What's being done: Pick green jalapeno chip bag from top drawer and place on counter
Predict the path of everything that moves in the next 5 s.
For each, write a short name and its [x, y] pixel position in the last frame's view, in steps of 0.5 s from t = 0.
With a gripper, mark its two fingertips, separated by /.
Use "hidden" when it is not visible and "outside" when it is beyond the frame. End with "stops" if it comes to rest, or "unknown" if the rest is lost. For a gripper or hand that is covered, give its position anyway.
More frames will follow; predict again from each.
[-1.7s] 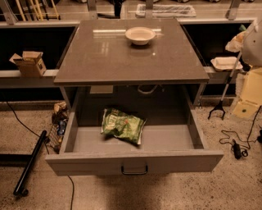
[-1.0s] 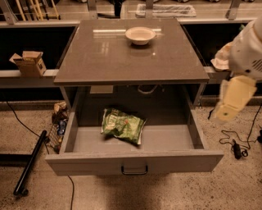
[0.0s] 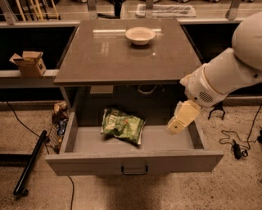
green jalapeno chip bag: [123, 126] [123, 126] [123, 126] [123, 126] [123, 126] [123, 126] [123, 126] [123, 127] [124, 127] [137, 119] [146, 113]
robot gripper: [169, 131]/[181, 82] [157, 132]/[171, 90] [149, 132]/[165, 94] [141, 133]/[158, 98] [132, 135]/[149, 102] [125, 136]/[141, 105] [118, 138]/[134, 108] [116, 134]/[129, 113] [121, 126]/[126, 118] [135, 117]/[139, 110] [144, 111]/[148, 105]

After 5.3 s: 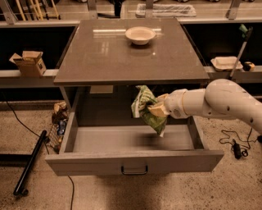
green jalapeno chip bag: [150, 110] [155, 86] [159, 62] [162, 40] [158, 32] [154, 32] [147, 40] [152, 55] [161, 68] [158, 87] [154, 124]
robot gripper: [148, 108]/[152, 102] [153, 85]/[158, 77] [159, 62]/[163, 53] [161, 41]/[166, 31] [157, 32]/[163, 23] [154, 31]/[159, 21] [150, 36]/[156, 23] [151, 43]/[173, 15] [162, 45]/[189, 13] [165, 47]/[194, 16] [167, 48]/[196, 17]

